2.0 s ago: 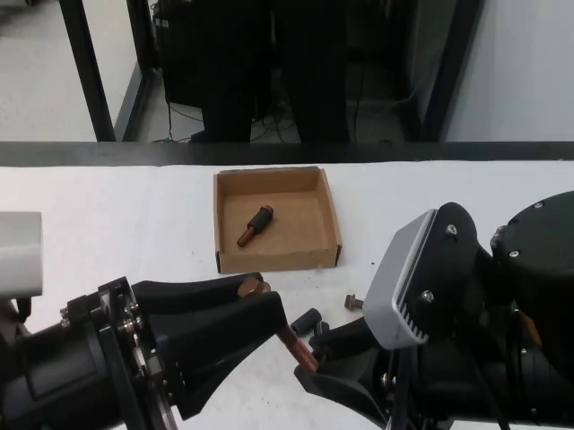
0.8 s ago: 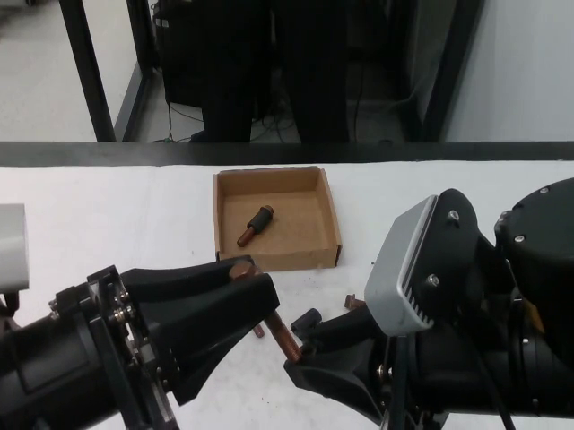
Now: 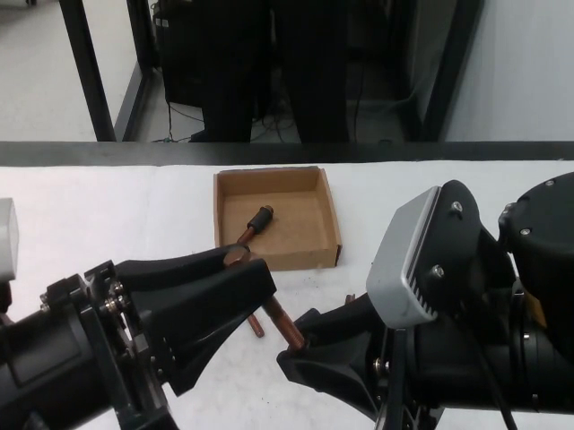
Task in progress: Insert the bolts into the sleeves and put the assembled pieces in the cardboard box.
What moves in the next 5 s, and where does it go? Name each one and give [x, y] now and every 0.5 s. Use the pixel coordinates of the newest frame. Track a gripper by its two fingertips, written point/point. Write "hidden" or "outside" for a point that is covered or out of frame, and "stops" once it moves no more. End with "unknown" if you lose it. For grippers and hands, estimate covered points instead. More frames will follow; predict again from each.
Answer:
rusty bolt: [267, 301] [268, 304] [273, 316] [276, 323] [276, 326] [284, 345] [292, 341] [309, 283] [309, 212] [302, 187] [296, 199]
black sleeve: [309, 355] [308, 356] [308, 355] [307, 354] [302, 353] [291, 353] [285, 332] [303, 273] hidden [297, 179] [295, 196]
robot's left gripper: [246, 259]/[262, 276] [250, 267]/[265, 285] [252, 280]/[268, 300] [252, 289]/[269, 309] [257, 296]/[273, 316] [269, 320]/[283, 344] [271, 332]/[297, 391] [219, 306]/[252, 335] [184, 243]/[185, 243] [203, 301]/[204, 301] [163, 268]/[164, 267]
robot's right gripper: [290, 364]/[304, 337] [290, 364]/[303, 337] [292, 368]/[306, 341] [288, 362]/[302, 335] [284, 356]/[298, 329] [275, 355]/[287, 326] [271, 335]/[285, 307] [292, 260]/[309, 238] [295, 185]/[313, 174] [282, 171]/[298, 165] [286, 176]/[300, 172]

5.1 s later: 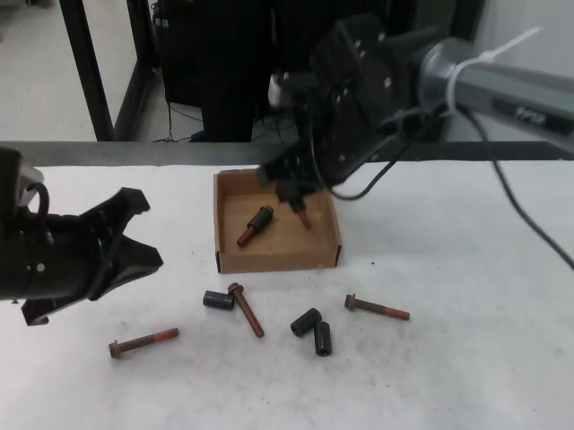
rusty bolt: [295, 202] [298, 235] [297, 233] [290, 233] stops
black sleeve: [294, 200] [296, 234] [295, 231] [286, 230] stops
robot's left gripper: [156, 262]/[157, 261] [159, 268]/[159, 267] [157, 266]/[157, 265] [144, 264]/[144, 263] [125, 302]/[126, 298] [136, 313]/[137, 309] [156, 320]/[157, 316] [154, 325]/[156, 321] [144, 344]/[155, 320] [120, 346]/[132, 307] [133, 352]/[140, 314]
robot's right gripper: [284, 189]/[299, 185] [294, 226]/[307, 222] [287, 225]/[317, 220] [302, 192]/[331, 190] [324, 177]/[355, 174] [350, 236]/[380, 231] [351, 234]/[381, 229] [356, 226]/[386, 220] [359, 230]/[389, 224] stops

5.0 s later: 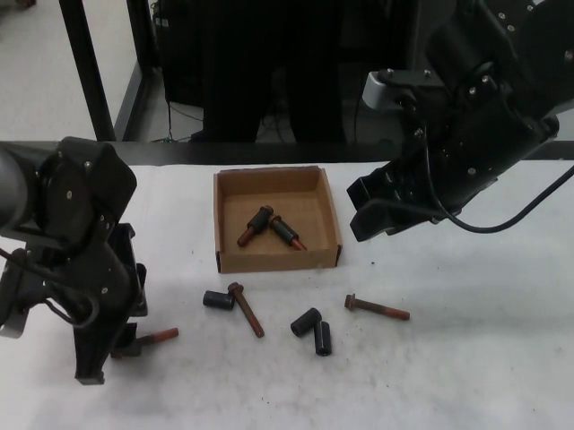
rusty bolt: [143, 342] [143, 342] [148, 330] [158, 301] [196, 243] [233, 185] [215, 178] [204, 173] [204, 173] [208, 174] [203, 173]
black sleeve: [323, 339] [323, 339] [323, 339] [323, 339] [323, 339] [323, 339] [323, 339] [323, 339] [325, 340] [315, 335] [296, 302]
robot's left gripper: [133, 352]/[140, 314] [128, 367]/[136, 330] [132, 362]/[137, 334] [149, 316]/[152, 306] [179, 233]/[188, 229] [235, 173]/[244, 174] [208, 176]/[218, 179] [202, 154]/[212, 157] [202, 154]/[212, 157] [208, 156]/[218, 160] [201, 141]/[212, 145]
robot's right gripper: [359, 230]/[389, 224] [359, 230]/[389, 224] [361, 234]/[391, 228] [365, 311]/[396, 306] [317, 297]/[350, 296] [315, 332]/[347, 331] [313, 329]/[346, 328] [309, 327]/[342, 326] [307, 348]/[340, 343] [303, 354]/[322, 350] [284, 296]/[303, 290]

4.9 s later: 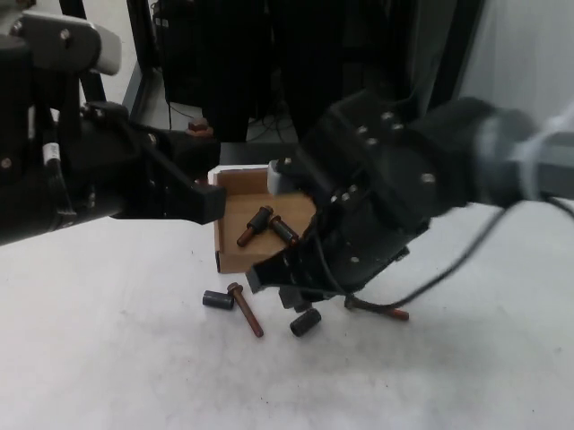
rusty bolt: [205, 168] [195, 193] [221, 213] [237, 227] [248, 242] [265, 276] [273, 296] [262, 300] [258, 321] [263, 324] [267, 327]
black sleeve: [300, 297] [282, 324] [293, 358] [290, 349] [282, 353] [281, 347] [294, 358] [319, 379] [319, 392] [311, 391] [305, 390]
robot's left gripper: [204, 146]/[215, 150] [194, 170]/[204, 172] [219, 193]/[228, 193] [236, 206]/[244, 206] [243, 213]/[251, 213] [260, 234]/[269, 238] [273, 269]/[283, 275] [255, 311]/[264, 318] [255, 300]/[264, 306] [262, 308]/[270, 313] [263, 301]/[272, 306]
robot's right gripper: [286, 297]/[304, 292] [270, 336]/[289, 325] [292, 376]/[313, 360] [277, 366]/[298, 347] [269, 365]/[289, 344] [264, 358]/[284, 337] [282, 368]/[302, 348] [310, 401]/[328, 380] [310, 411]/[327, 389] [301, 413]/[318, 390] [292, 412]/[308, 388]

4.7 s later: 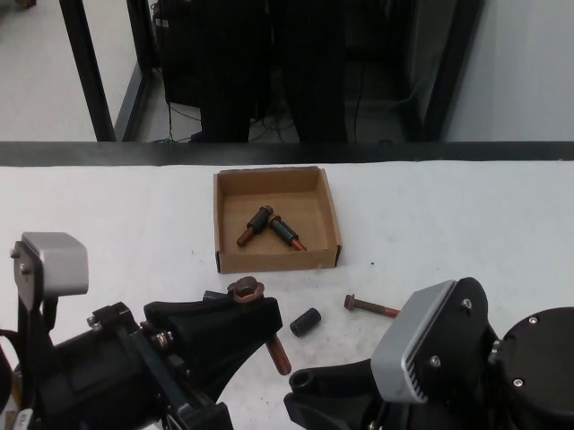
rusty bolt: [265, 325] [268, 328] [271, 331] [276, 348] [285, 369] [309, 347] [328, 229] [306, 181] [302, 183] [301, 205] [299, 228]
black sleeve: [308, 391] [304, 389] [299, 387] [292, 383] [289, 380] [306, 338] [325, 219] [303, 174] [301, 178] [298, 201] [296, 225]
robot's left gripper: [262, 306]/[270, 311] [266, 302]/[274, 307] [269, 312]/[277, 317] [274, 325]/[282, 331] [280, 357]/[293, 370] [255, 345]/[297, 372] [240, 350]/[275, 356] [206, 261]/[208, 260] [232, 270]/[233, 270] [233, 280]/[234, 280] [201, 241]/[215, 260]
robot's right gripper: [296, 408]/[314, 385] [290, 409]/[307, 385] [288, 405]/[305, 382] [282, 402]/[299, 378] [276, 398]/[293, 374] [285, 359]/[303, 338] [324, 202]/[344, 195] [290, 179]/[307, 177] [304, 181]/[320, 180] [301, 212]/[316, 213] [291, 202]/[320, 203]

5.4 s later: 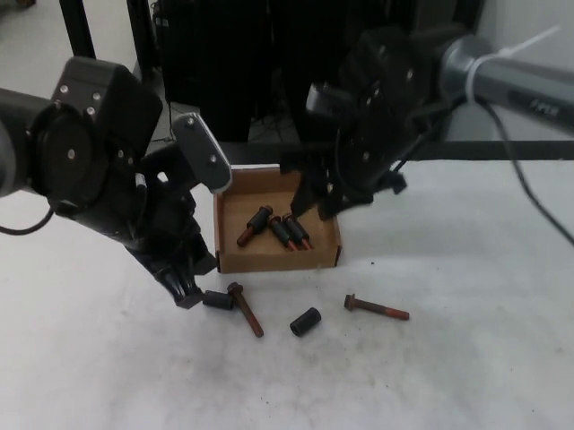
robot's left gripper: [197, 234]/[214, 269] [197, 269]/[201, 308] [209, 278]/[206, 316] [222, 267]/[218, 299] [216, 284]/[211, 315] [211, 297]/[206, 329] [213, 280]/[208, 311] [227, 284]/[224, 314] [227, 292]/[224, 308] stops
robot's right gripper: [297, 213]/[325, 217] [306, 165]/[336, 171] [364, 311]/[393, 308] [371, 305]/[404, 291] [392, 354]/[419, 335] [382, 305]/[395, 278] [377, 291]/[384, 259] [374, 307]/[381, 275] [368, 298]/[375, 266] [367, 325]/[373, 295] [366, 315]/[369, 308]

